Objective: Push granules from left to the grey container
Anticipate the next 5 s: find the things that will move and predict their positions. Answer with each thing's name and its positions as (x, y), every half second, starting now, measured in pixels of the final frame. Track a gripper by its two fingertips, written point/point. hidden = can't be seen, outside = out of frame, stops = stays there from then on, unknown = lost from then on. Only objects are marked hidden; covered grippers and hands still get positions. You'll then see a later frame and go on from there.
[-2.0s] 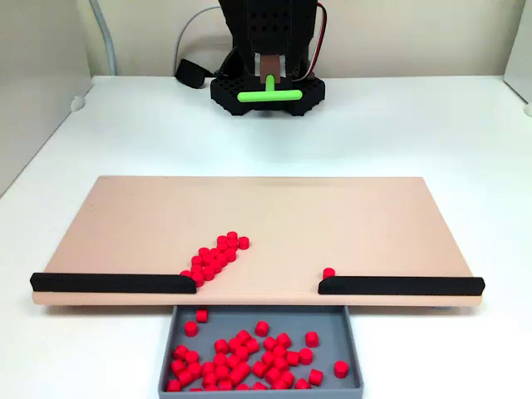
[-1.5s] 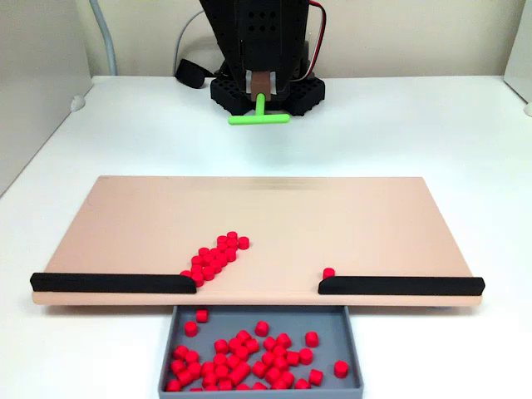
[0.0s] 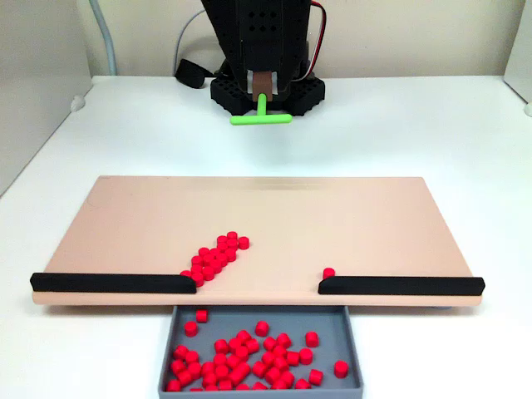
green T-shaped pusher with brown handle: (262, 101) (264, 101) (276, 100) (302, 107) (326, 126) (351, 145) (380, 171) (403, 204) (401, 229) (395, 243) (389, 250)
black robot gripper: (248, 92)/(278, 93) (249, 92)/(279, 93) (263, 92)/(293, 93) (296, 98)/(326, 103) (335, 114)/(361, 126) (374, 130)/(396, 149) (415, 154)/(435, 178) (442, 187)/(461, 214) (439, 213)/(457, 242) (433, 229)/(448, 258) (426, 236)/(441, 265)

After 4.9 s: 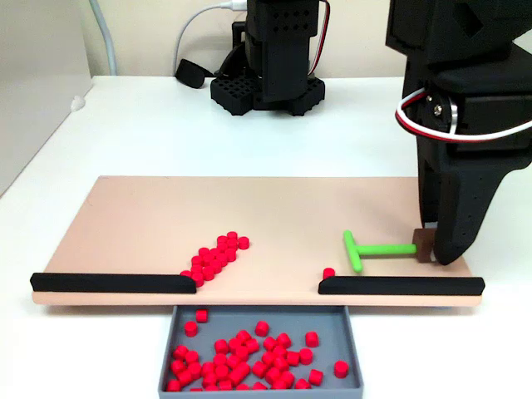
green T-shaped pusher with brown handle: (391, 249) (382, 256) (373, 257) (365, 258) (352, 260) (342, 264) (330, 268) (313, 273) (299, 217) (287, 120) (282, 71)
red cylindrical granule: (329, 274) (329, 274) (326, 274) (320, 275) (308, 277) (299, 279) (288, 282) (302, 306) (311, 317) stops
black robot gripper: (428, 234)/(443, 263) (420, 242)/(433, 272) (411, 243)/(424, 273) (404, 244)/(416, 274) (391, 243)/(405, 274) (378, 242)/(395, 274) (362, 243)/(383, 274) (341, 245)/(365, 275) (315, 195)/(342, 216) (287, 109)/(316, 118) (269, 65)/(298, 66)

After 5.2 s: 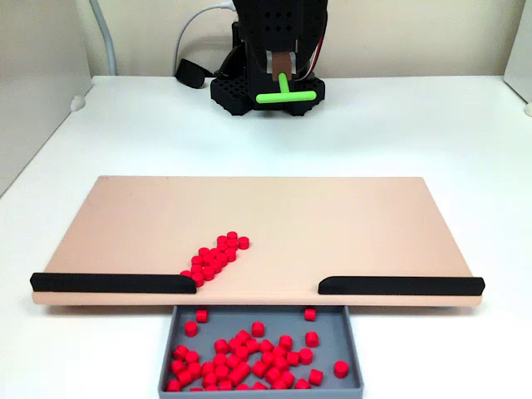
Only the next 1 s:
green T-shaped pusher with brown handle: (284, 80) (269, 81) (265, 67)
black robot gripper: (267, 73)/(297, 73) (254, 73)/(284, 74) (251, 62)/(281, 63)

